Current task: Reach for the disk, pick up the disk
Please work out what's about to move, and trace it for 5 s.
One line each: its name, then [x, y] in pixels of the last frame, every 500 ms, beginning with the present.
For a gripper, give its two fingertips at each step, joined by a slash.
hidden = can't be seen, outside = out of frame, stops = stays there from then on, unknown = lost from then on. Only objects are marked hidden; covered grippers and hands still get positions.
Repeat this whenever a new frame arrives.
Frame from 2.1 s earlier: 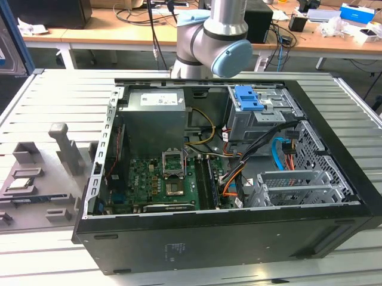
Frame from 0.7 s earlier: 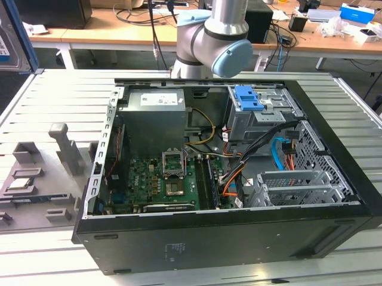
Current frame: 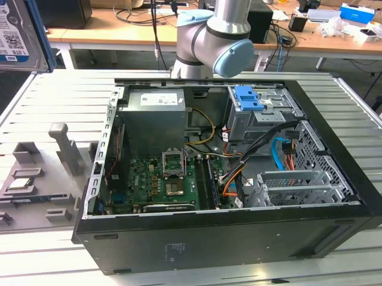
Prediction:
hard disk in blue caddy: [8, 29] [22, 28] [34, 28] [47, 28] [54, 29] [61, 31] [68, 32] [74, 34] [81, 37] [87, 39] [93, 41]
gripper: outside [9, 27]/[1, 34] [22, 26]/[15, 33] [35, 25]/[28, 33] [43, 25]/[37, 33] [50, 26]/[44, 34] [60, 29]/[55, 36] [68, 30]/[63, 38] [77, 34]/[72, 41] [82, 38]/[77, 45] [86, 41]/[82, 49]

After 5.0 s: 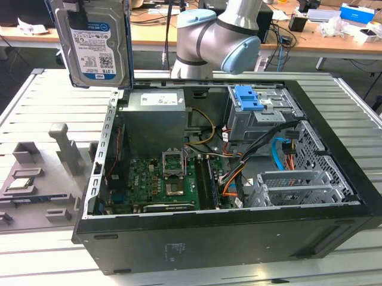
hard disk in blue caddy: [93, 41] [94, 42] [96, 43] [97, 44] [109, 44] [121, 44] [133, 45] [145, 45] [158, 45] [172, 45] [185, 46]
gripper: [86, 41]/[82, 49] [89, 44]/[85, 52] [89, 45]/[87, 53] [89, 45]/[87, 53] [100, 44]/[98, 52] [112, 43]/[112, 51] [124, 42]/[124, 50] [136, 41]/[136, 49] [151, 40]/[152, 48] [163, 39]/[165, 47] [175, 39]/[177, 46]

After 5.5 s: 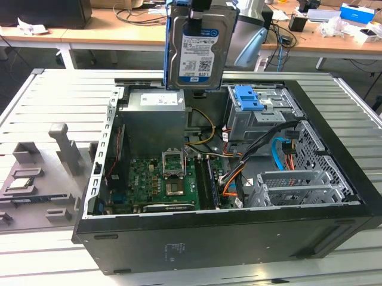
hard disk in blue caddy: [199, 46] [208, 46] [218, 46] [229, 47] [240, 47] [251, 47] [262, 47] [266, 47] [268, 48] [269, 49] [270, 50]
gripper: [188, 38]/[190, 45] [199, 37]/[202, 44] [211, 36]/[215, 43] [222, 35]/[227, 42] [235, 34]/[240, 41] [248, 33]/[253, 40] [257, 33]/[262, 39] [261, 32]/[266, 39] [261, 33]/[267, 39] [262, 34]/[268, 41] [263, 35]/[269, 42]

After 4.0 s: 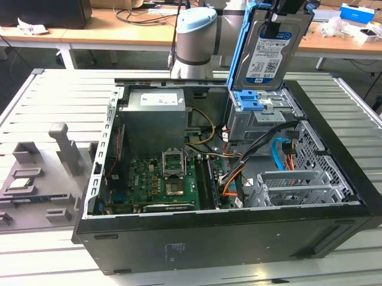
hard disk in blue caddy: [268, 48] [269, 49] [270, 50] [271, 51] [272, 52] [272, 53] [273, 54] [273, 54] [273, 55] [274, 57] [275, 58]
gripper: [261, 33]/[267, 39] [262, 34]/[268, 41] [263, 35]/[269, 42] [264, 36]/[270, 43] [264, 37]/[270, 45] [265, 38]/[271, 45] [265, 39]/[271, 46] [266, 40]/[272, 47] [266, 40]/[272, 48] [267, 42]/[273, 49] [268, 43]/[274, 51]

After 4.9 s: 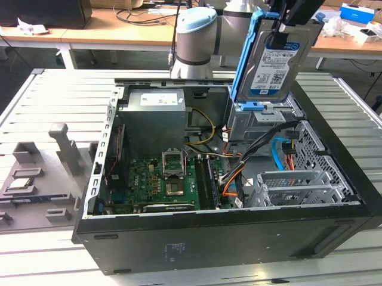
hard disk in blue caddy: [275, 58] [276, 59] [277, 61] [278, 63] [280, 65] [281, 68] [283, 70] [285, 74] [287, 77] [290, 81] [293, 87]
gripper: [267, 43]/[274, 50] [268, 44]/[275, 52] [269, 46]/[276, 54] [271, 48]/[278, 56] [272, 50]/[279, 59] [274, 53]/[281, 62] [276, 56]/[283, 64] [277, 58]/[285, 67] [279, 61]/[287, 71] [282, 66]/[290, 75] [286, 72]/[295, 82]

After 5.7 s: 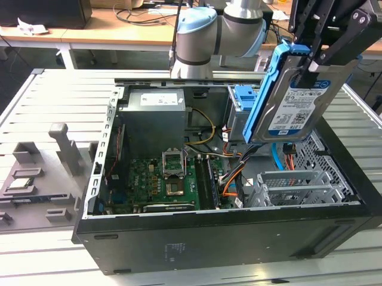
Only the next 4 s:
hard disk in blue caddy: [297, 95] [302, 94] [304, 91] [308, 97] [314, 106] [318, 111] [321, 115] [320, 120] [320, 125]
gripper: [292, 79]/[302, 90] [296, 77]/[305, 89] [298, 75]/[308, 86] [303, 81]/[313, 93] [309, 88]/[320, 100] [313, 94]/[324, 107] [318, 97]/[329, 110] [319, 102]/[330, 116] [318, 107]/[328, 120]

